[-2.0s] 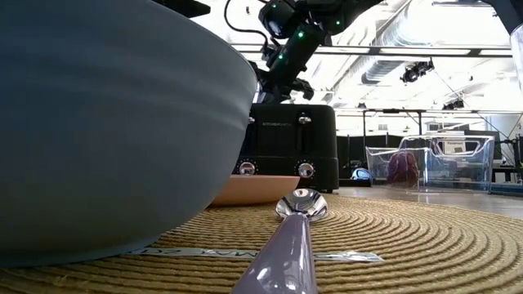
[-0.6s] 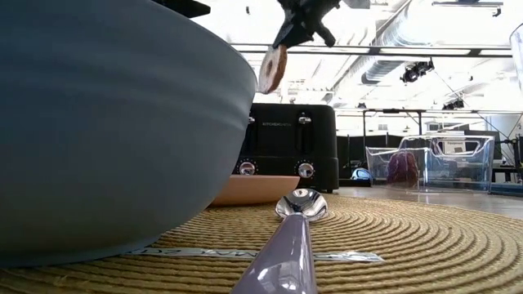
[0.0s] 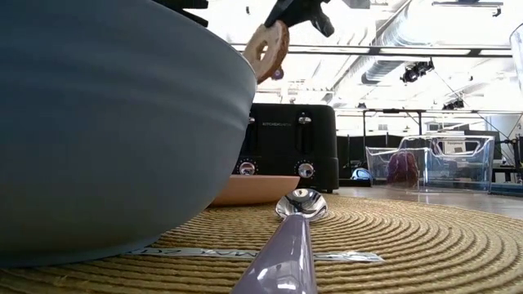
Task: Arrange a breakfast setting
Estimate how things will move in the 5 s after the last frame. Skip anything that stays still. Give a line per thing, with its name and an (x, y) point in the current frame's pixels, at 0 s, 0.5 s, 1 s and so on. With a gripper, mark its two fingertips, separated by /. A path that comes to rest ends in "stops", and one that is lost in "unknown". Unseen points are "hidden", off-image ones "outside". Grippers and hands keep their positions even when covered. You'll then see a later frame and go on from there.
bagel half: (265, 52) (242, 59) (229, 82) (236, 102) (244, 114) (254, 109) (252, 85) (249, 61) (246, 40) (242, 34) (243, 35)
robot's left gripper: (208, 15)/outside (206, 23)/(206, 4) (205, 25)/(205, 6) (205, 25)/(205, 6) (203, 31)/(203, 12) (203, 31)/(203, 12) (203, 31)/(205, 9) (211, 42)/(213, 14) (221, 43)/(221, 12) (228, 40)/(229, 17) (229, 31)/(229, 25)
robot's right gripper: (267, 25)/(268, 27) (230, 33)/(231, 35) (210, 53)/(211, 55) (218, 64)/(219, 66) (228, 76)/(229, 77) (245, 67)/(245, 68) (254, 39)/(254, 41) (257, 25)/(257, 27) (247, 6)/(247, 8) (245, 2)/(245, 3) (246, 1)/(246, 5)

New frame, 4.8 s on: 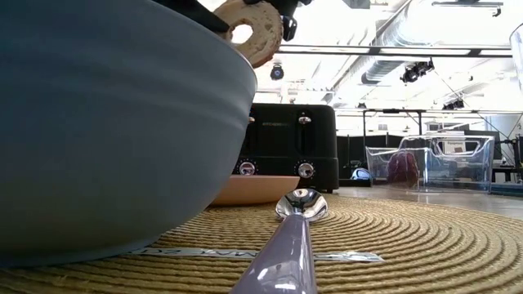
bagel half: (243, 33) (244, 38) (227, 64) hidden hidden hidden hidden hidden hidden hidden hidden
robot's left gripper: (229, 33)/(229, 23) (229, 32)/(229, 27) (208, 57)/(208, 51) (182, 75)/(183, 69) (172, 120)/(174, 115) (175, 141)/(177, 135) (173, 152)/(179, 141) (173, 153)/(181, 138) (167, 155)/(175, 139) (200, 121)/(203, 100) (199, 37)/(196, 14)
robot's right gripper: outside/(246, 1) outside/(245, 12) outside/(258, 1) outside/(272, 9) outside/(283, 7) outside/(287, 9) outside/(290, 12) outside/(291, 13) outside/(296, 17) (311, 21)/(309, 39) (323, 40)/(323, 53)

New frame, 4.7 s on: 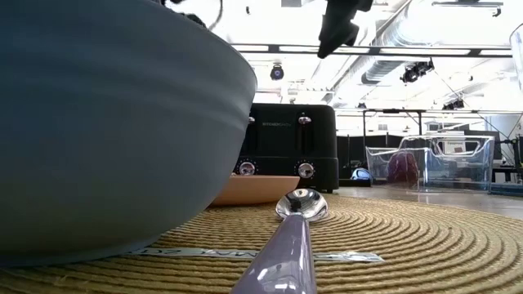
robot's left gripper: (209, 82)/(209, 60) (194, 18)/outside stops
robot's right gripper: (322, 40)/(321, 54) (325, 49)/(327, 59) (342, 66)/(349, 69) (372, 73)/(381, 71) (370, 84)/(378, 80) (367, 79)/(377, 78) (381, 82)/(391, 80) (385, 125)/(402, 121) (389, 152)/(409, 150) (387, 161)/(407, 160) (387, 168)/(408, 167)

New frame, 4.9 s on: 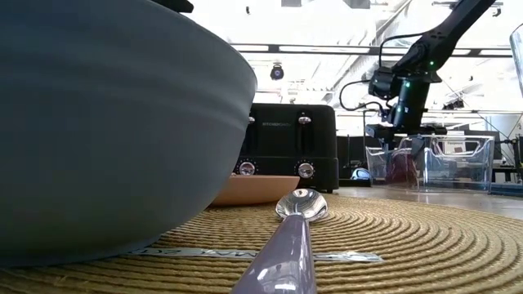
red apple: (401, 170) (405, 167) (409, 164) (410, 151) (400, 127) (377, 107) (337, 102) (290, 107) (263, 121) (257, 138) (257, 151)
robot's right gripper: (386, 167)/(408, 166) (393, 169)/(412, 168) (397, 168)/(413, 167) (399, 144)/(415, 144) (396, 112)/(411, 115) (374, 87)/(385, 97) (336, 79)/(345, 94) (288, 80)/(299, 98) (256, 98)/(270, 111) (254, 116)/(268, 123) (251, 129)/(266, 136)

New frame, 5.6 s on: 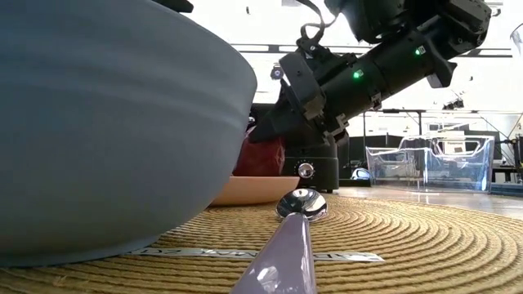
robot's right gripper: (251, 136)/(268, 145) (249, 134)/(268, 148) (250, 129)/(270, 147) (254, 128)/(275, 147) (255, 111)/(275, 132) (265, 78)/(282, 100) (306, 33)/(305, 53) (381, 37)/(370, 58) (416, 38)/(398, 58) (415, 67)/(398, 85) (413, 69)/(397, 86)

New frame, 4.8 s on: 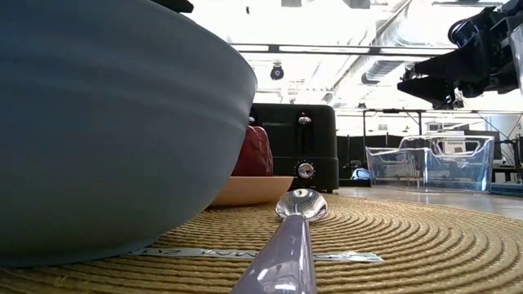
robot's left gripper: (194, 14)/outside (163, 36)/(158, 23) (135, 84)/(130, 76) (132, 66)/(130, 56) (134, 81)/(134, 73) (136, 79)/(137, 70) (140, 69)/(140, 60) (140, 70)/(140, 60) (140, 69)/(140, 59) (135, 58)/(127, 49) (135, 61)/(126, 52)
robot's right gripper: (413, 69)/(397, 86) (413, 69)/(397, 86) (413, 70)/(397, 87) (405, 75)/(394, 91) (396, 91)/(392, 103) stops

